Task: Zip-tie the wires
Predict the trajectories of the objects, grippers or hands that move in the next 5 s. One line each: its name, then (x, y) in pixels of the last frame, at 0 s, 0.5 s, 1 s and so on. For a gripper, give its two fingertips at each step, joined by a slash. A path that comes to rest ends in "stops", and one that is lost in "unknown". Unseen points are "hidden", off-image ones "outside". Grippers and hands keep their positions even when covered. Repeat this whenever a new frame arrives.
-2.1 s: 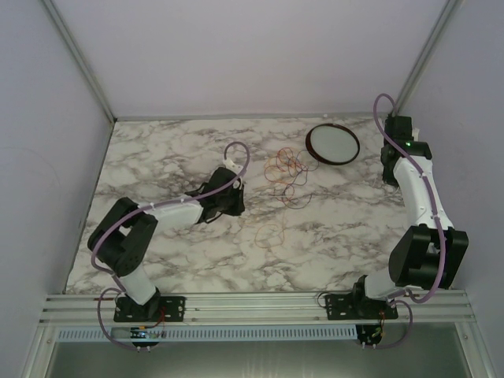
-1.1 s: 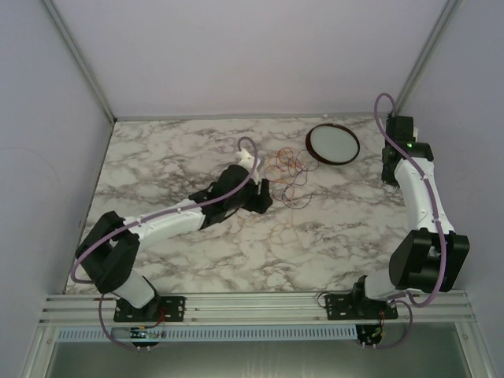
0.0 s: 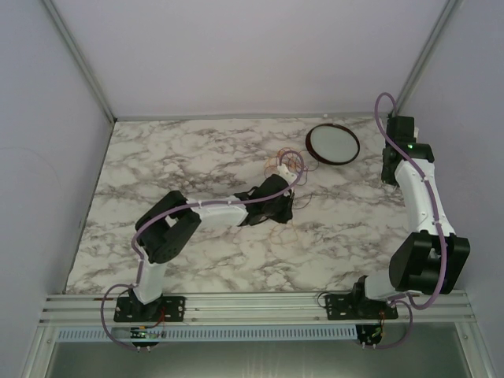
robot's left gripper: (291, 216)/(292, 217) (283, 199)/(283, 199) (223, 203)/(224, 203) (195, 217)/(196, 217) (184, 219)/(184, 219) (159, 217)/(159, 217) (154, 221)/(154, 221) (162, 223)/(164, 225) (155, 216)/(172, 227) (146, 187)/(173, 198) (188, 179)/(214, 186)
robot's right gripper: (398, 184)/(399, 184) (394, 184)/(394, 184) (373, 191)/(373, 191) (359, 207)/(359, 207) (375, 209)/(376, 209) (378, 215)/(379, 214) (379, 217)/(380, 217) (368, 223)/(370, 223) (353, 212)/(368, 210) (346, 200)/(368, 198) (339, 188)/(361, 189)

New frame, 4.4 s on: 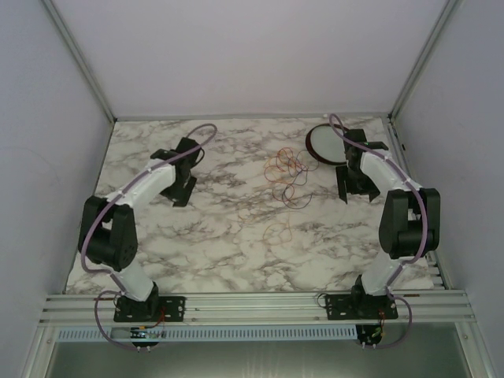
yellow wire: (272, 229) (272, 229) (272, 229) (272, 229) (272, 229) (274, 230) (280, 232) (288, 236) (292, 237) (288, 234) (267, 231)
robot's left gripper: (146, 193)/(172, 204) (181, 177)/(208, 184) (217, 190)/(238, 197) (236, 200)/(249, 206) (244, 203)/(245, 204) (236, 192)/(236, 192) (177, 176)/(177, 176) (164, 207)/(164, 207) (157, 219)/(157, 219) (150, 221)/(151, 220) (145, 222)/(154, 221)
robot's right gripper: (348, 202)/(369, 200) (339, 189)/(361, 190) (321, 182)/(342, 184) (293, 189)/(310, 189) (281, 195)/(294, 195) (282, 197)/(287, 197) (293, 193)/(293, 193) (292, 202)/(293, 201) (287, 212)/(289, 211) (282, 217)/(291, 212) (280, 208)/(294, 201)

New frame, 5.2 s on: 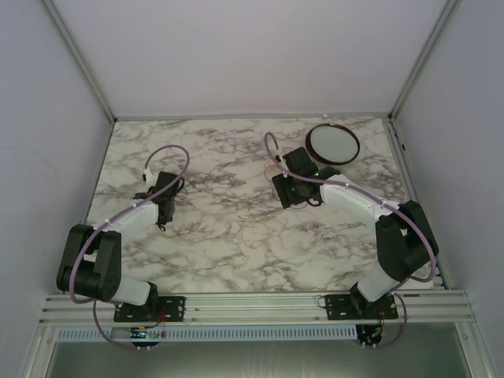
yellow wire: (250, 228) (250, 228) (250, 228) (254, 231) (252, 216) (253, 214) (260, 211) (267, 208) (265, 212) (264, 214) (264, 218)
robot's left gripper: (142, 221)/(157, 218) (143, 218)/(157, 216) (148, 219)/(154, 218) (152, 222)/(153, 222) (152, 222)/(152, 222) (157, 218)/(158, 218) (201, 180)/(201, 180) (231, 211)/(231, 211) (223, 233)/(223, 233) (208, 234)/(217, 232) (194, 211)/(222, 210)
robot's right gripper: (283, 203)/(298, 197) (262, 226)/(276, 220) (263, 241)/(273, 237) (281, 232)/(281, 232) (325, 213)/(325, 213) (336, 208)/(336, 208) stops

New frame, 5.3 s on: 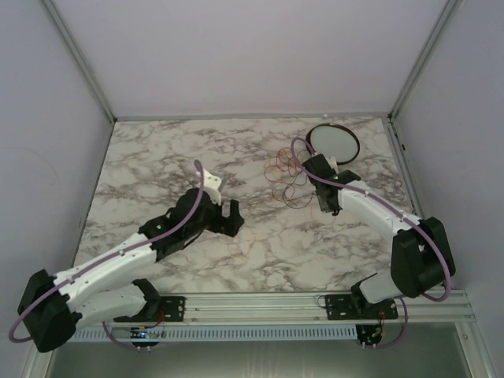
yellow wire: (264, 220) (264, 220) (264, 220) (263, 221) (261, 222) (260, 218) (258, 215) (255, 210) (254, 209) (255, 210) (257, 211)
robot's left gripper: (219, 212)/(244, 220) (245, 222)/(270, 231) (232, 227)/(259, 233) (235, 238)/(249, 241) (232, 245)/(244, 247) (236, 247)/(237, 247) (212, 235)/(212, 235) (191, 216)/(191, 216) (181, 215)/(181, 214) (177, 218)/(178, 218) (171, 221)/(171, 221)
robot's right gripper: (337, 207)/(337, 207) (337, 207)/(337, 207) (338, 207)/(339, 207) (338, 206)/(338, 206) (338, 206)/(338, 206) (338, 206)/(338, 206) (339, 206)/(339, 206) (341, 208)/(342, 208) (344, 207)/(345, 207) (346, 211)/(351, 209) (349, 212)/(360, 209)

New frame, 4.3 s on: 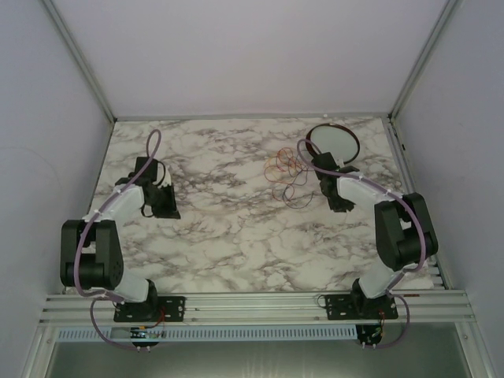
yellow wire: (254, 209) (256, 211) (258, 212) (263, 213) (268, 212) (254, 215) (248, 217) (245, 217) stops
robot's left gripper: (179, 217)/(179, 217) (175, 221)/(175, 221) (171, 222)/(171, 222) (171, 223)/(171, 223) (170, 223)/(171, 223) (170, 223)/(170, 223) (170, 223)/(171, 223) (159, 221)/(175, 218) (141, 189)/(168, 184) (156, 166)/(181, 163) (175, 168)/(197, 169)
robot's right gripper: (347, 210)/(350, 209) (347, 211)/(354, 209) (338, 209)/(356, 205) (359, 198)/(382, 200) (386, 200)/(414, 203) (410, 198)/(440, 205) (361, 177)/(389, 184) (322, 180)/(348, 181) (305, 168)/(328, 170) (282, 150)/(300, 147) (287, 161)/(288, 161)

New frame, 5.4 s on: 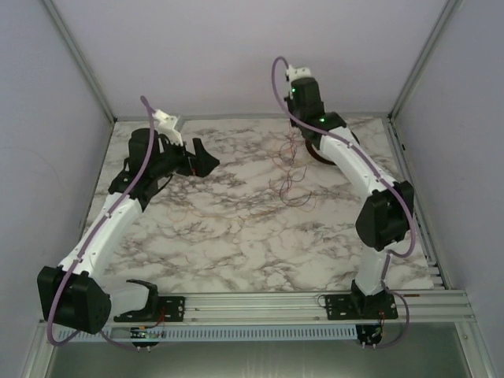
red wire: (288, 156) (308, 109) (306, 112) (307, 112) (311, 112) (314, 112) (299, 108) (283, 103) (287, 125) (277, 157) (259, 181)
dark purple wire: (295, 184) (305, 152) (308, 155) (310, 156) (311, 157) (312, 157) (308, 156) (303, 154) stops
orange wire: (287, 155) (305, 139) (302, 150) (301, 155) (302, 157) stops
robot's left gripper: (196, 156)/(218, 160) (216, 116)/(236, 122) (255, 103)/(275, 111) (285, 114)/(304, 123) (302, 123)/(316, 129) (312, 121)/(312, 121) (278, 74)/(279, 74) (237, 76)/(238, 76) (218, 106)/(219, 107) (195, 141)/(195, 141) (166, 178)/(166, 178)
robot's right gripper: (299, 114)/(299, 114) (320, 45)/(321, 45) (317, 48)/(317, 48) (327, 46)/(327, 46) (325, 53)/(326, 52) (331, 55)/(332, 54) (344, 93)/(344, 93) (356, 145)/(356, 145) (397, 154)/(398, 154) (404, 169)/(405, 169) (344, 192)/(345, 191)

